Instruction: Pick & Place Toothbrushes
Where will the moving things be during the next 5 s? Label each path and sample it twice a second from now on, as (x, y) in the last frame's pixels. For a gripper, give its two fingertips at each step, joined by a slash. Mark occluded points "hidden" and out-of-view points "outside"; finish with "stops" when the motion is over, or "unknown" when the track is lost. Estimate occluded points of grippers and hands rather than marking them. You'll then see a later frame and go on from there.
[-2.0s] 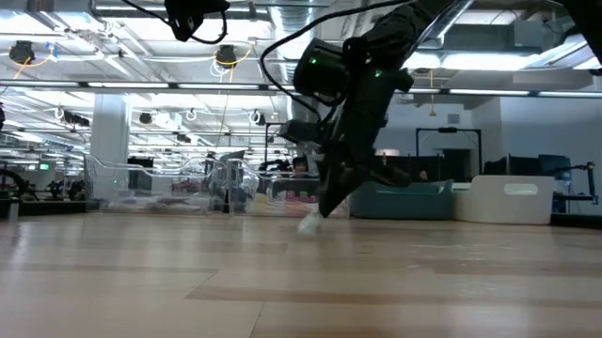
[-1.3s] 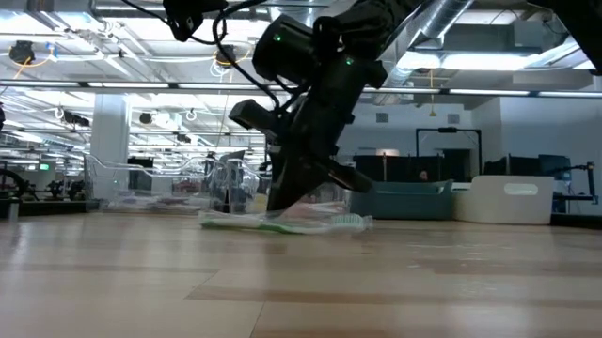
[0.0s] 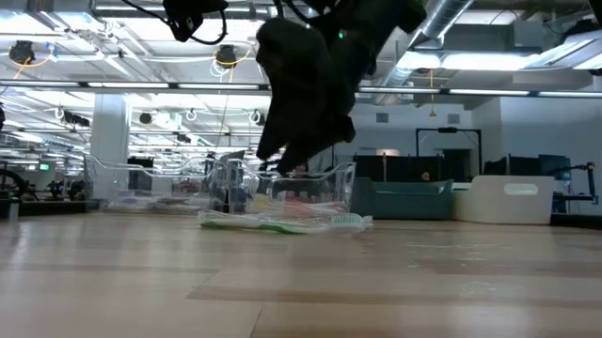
green and white wrapped toothbrush: (285, 223) (285, 223) (285, 223) (327, 221) (333, 222) (343, 222) (357, 230) (329, 255) (325, 313) (325, 320) (325, 320)
robot's left gripper: (227, 6)/outside (227, 5)/outside (232, 9)/outside (235, 3)/outside outside outside outside outside outside outside outside
robot's right gripper: (261, 154)/(277, 167) (257, 172)/(280, 185) (257, 203)/(279, 206) (259, 221)/(280, 225) (306, 243)/(313, 237) (322, 247)/(322, 244) (324, 226)/(325, 227) (312, 153)/(312, 153) (304, 112)/(304, 112) (299, 105)/(299, 105) (314, 23)/(314, 23)

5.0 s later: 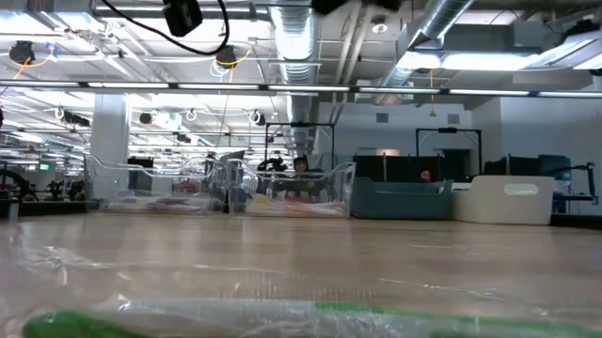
green and white wrapped toothbrush: (325, 320) (325, 320) (325, 320) (325, 320) (325, 320) (325, 320) (325, 320) (325, 320) (332, 319) (363, 301) (400, 280)
robot's left gripper: outside outside outside outside outside outside (27, 127)/(27, 127) (40, 184)/(40, 184) (41, 271)/(41, 271) (141, 294)/(141, 294) (226, 285)/(226, 285)
robot's right gripper: (314, 23)/(314, 23) outside outside outside outside outside outside outside outside outside outside

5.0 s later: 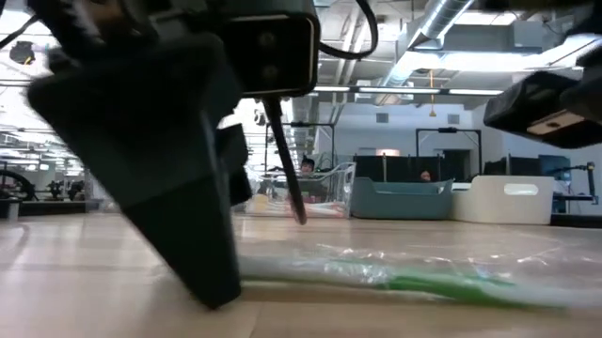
green and white wrapped toothbrush: (400, 280) (406, 252) (378, 237) (391, 233) (391, 233) (391, 233) (391, 233) (391, 233) (396, 234) (400, 234) (390, 233)
robot's left gripper: (226, 285)/(226, 285) (308, 257)/(308, 257) (332, 247)/(332, 247) (315, 228)/(315, 228) (290, 49)/(290, 49) outside outside outside outside outside outside
robot's right gripper: outside (567, 274)/(567, 274) (408, 242)/(408, 242) (398, 196)/(398, 196) (380, 80)/(380, 83) (345, 98)/(362, 126) (315, 99)/(338, 129) (346, 168)/(368, 191) (311, 226)/(336, 225) (320, 241)/(346, 239) (280, 178)/(306, 185)

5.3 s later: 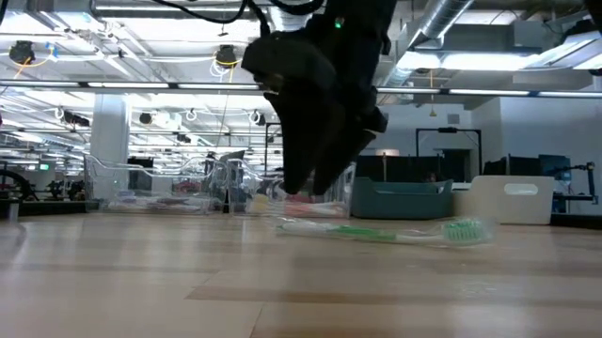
green and white wrapped toothbrush: (384, 232) (384, 232) (384, 232) (384, 232) (384, 232) (387, 232) (386, 232) (393, 233) (385, 199) (391, 148) (415, 101)
robot's right gripper: (289, 189)/(315, 190) (309, 198)/(334, 196) (346, 208)/(361, 209) (332, 213)/(347, 220) (329, 231)/(347, 241) (345, 241)/(353, 245) (367, 268)/(370, 268) (361, 255)/(361, 255) (341, 205)/(341, 205) (329, 143)/(329, 143) (392, 93)/(392, 93)

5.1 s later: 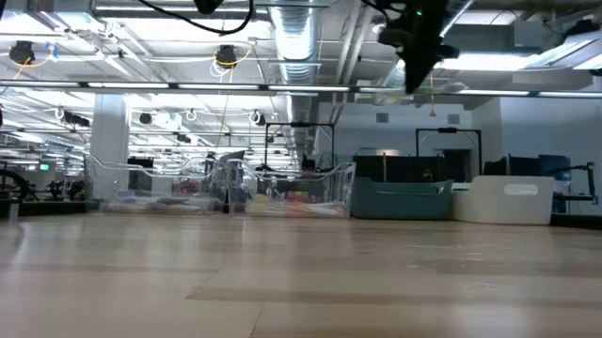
green and white wrapped toothbrush: (420, 92) (448, 128) (477, 165) (490, 185) (496, 190) hidden hidden hidden hidden hidden hidden
robot's right gripper: (405, 92)/(405, 92) (448, 129)/(449, 129) (463, 163)/(463, 163) (474, 185)/(474, 185) (483, 194)/(485, 192) (476, 191)/(484, 185) (455, 145)/(469, 140) (406, 77)/(411, 80) (377, 1)/(377, 2) outside outside

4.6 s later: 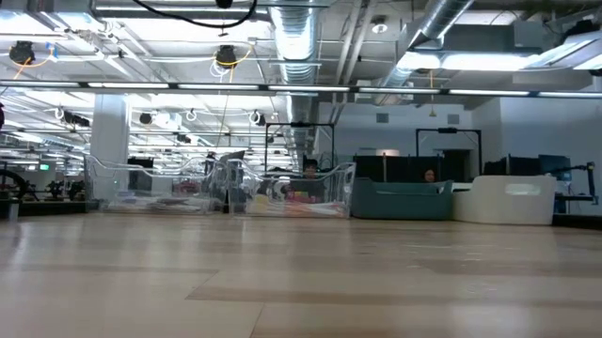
robot's left gripper: outside outside outside outside outside outside outside outside outside outside (135, 9)/(135, 9)
robot's right gripper: outside outside outside (510, 15)/(509, 16) (493, 66)/(493, 67) (484, 100)/(484, 101) stops

